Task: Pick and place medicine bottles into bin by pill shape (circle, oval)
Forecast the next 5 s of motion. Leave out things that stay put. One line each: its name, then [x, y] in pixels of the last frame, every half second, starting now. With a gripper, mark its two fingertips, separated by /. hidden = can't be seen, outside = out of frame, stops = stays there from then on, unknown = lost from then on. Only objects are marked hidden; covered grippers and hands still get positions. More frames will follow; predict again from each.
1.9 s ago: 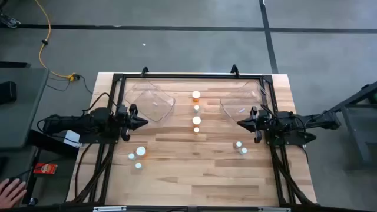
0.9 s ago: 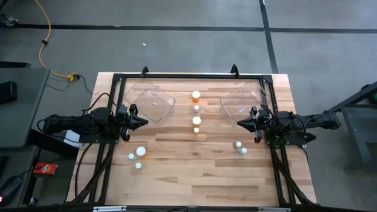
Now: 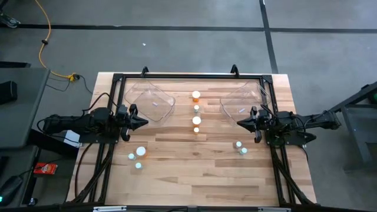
robot's left gripper: [148, 122]/[148, 123] [148, 122]/[148, 123] [146, 117]/[146, 117] [133, 92]/[133, 92] [148, 101]/[148, 102] [152, 117]/[152, 117] [159, 134]/[159, 134] [156, 143]/[156, 144] [137, 143]/[138, 154] [141, 146]/[142, 157] [143, 146]/[143, 157]

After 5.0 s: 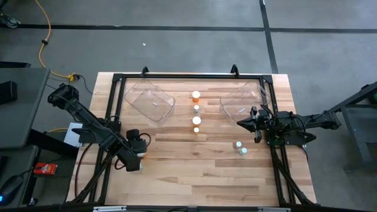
large orange pill bottle with white cap: [142, 152] [142, 152] [141, 145] [141, 138] hidden hidden hidden hidden hidden [148, 94] [148, 94]
robot's left gripper: [143, 146]/[143, 157] [143, 147]/[142, 158] [142, 147]/[142, 155] [140, 137]/[140, 145] [147, 101]/[149, 109] [145, 91]/[150, 96] [149, 91]/[153, 96] [148, 90]/[152, 96] [145, 88]/[151, 96] [154, 80]/[160, 87] [148, 88]/[148, 98]

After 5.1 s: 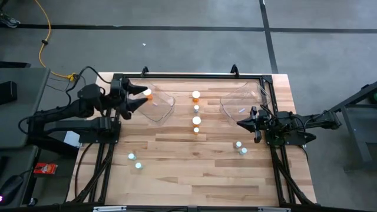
robot's left gripper: [148, 88]/[149, 98] [153, 90]/[154, 100] [155, 100]/[154, 106] [150, 112]/[150, 112] [151, 111]/[151, 111] [151, 111]/[151, 111] [151, 110]/[151, 110] stops
robot's right gripper: [237, 123]/[237, 123] [243, 109]/[243, 109] [239, 105]/[239, 105] [229, 113]/[230, 112] [240, 132]/[245, 126] [239, 144]/[245, 140] [235, 145]/[242, 141] [235, 145]/[242, 142] [235, 146]/[241, 143] [236, 145]/[240, 143] [234, 140]/[237, 138]

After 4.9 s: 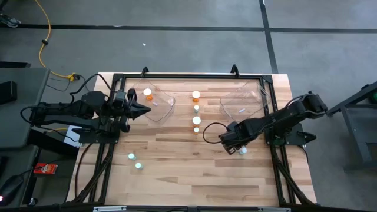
small clear pill bottle with white cap: hidden [207, 122] [193, 121] [188, 119] stops
robot's left gripper: [151, 109]/[151, 109] [160, 107]/[160, 112] [182, 112]/[183, 121] [188, 115]/[187, 124] stops
robot's right gripper: [237, 143]/[240, 141] [215, 123]/[217, 119] [197, 120]/[198, 116] [191, 121]/[191, 116] [188, 120]/[188, 116] [191, 120]/[190, 116] [190, 120]/[190, 116] [190, 120]/[190, 116] [190, 121]/[190, 116] stops

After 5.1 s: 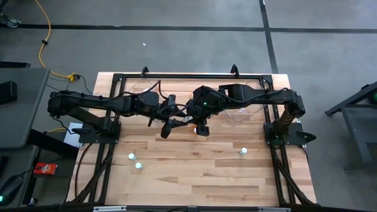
small clear pill bottle with white cap: [186, 120] [186, 120] [183, 117] [171, 103] [173, 102] [176, 102] [179, 103] stops
robot's left gripper: [188, 117]/[188, 124] [188, 119]/[188, 122] [185, 114]/[185, 117] [173, 98]/[172, 101] [178, 100]/[177, 103] [183, 101]/[182, 104] stops
robot's right gripper: [188, 122]/[187, 118] [187, 122]/[187, 118] [195, 112]/[195, 105] [188, 117]/[190, 109] [178, 114]/[179, 107] [178, 113]/[179, 106] [178, 114]/[179, 107] [178, 113]/[179, 106] [178, 109]/[179, 106] stops

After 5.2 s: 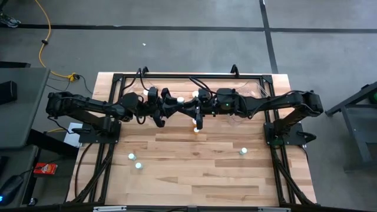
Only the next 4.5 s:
small clear pill bottle with white cap: [180, 103] [184, 103] [193, 118] [191, 124] [191, 125] [191, 125] [191, 124] [181, 116] [154, 100] [146, 96]
robot's left gripper: [184, 101]/[184, 106] [186, 105]/[184, 111] [184, 112]/[183, 119] [189, 117]/[189, 126] [193, 120]/[192, 129] [193, 123]/[192, 128] [193, 124]/[192, 128] [187, 117]/[186, 121] [153, 97]/[154, 101] [146, 92]/[149, 95]
robot's right gripper: [179, 109]/[179, 106] [184, 109]/[184, 106] [194, 123]/[195, 121] [194, 130]/[194, 128] [195, 131]/[195, 128] [195, 131]/[195, 128] [195, 131]/[195, 128] [195, 123]/[196, 115] [199, 105]/[202, 97] [208, 94]/[212, 87]

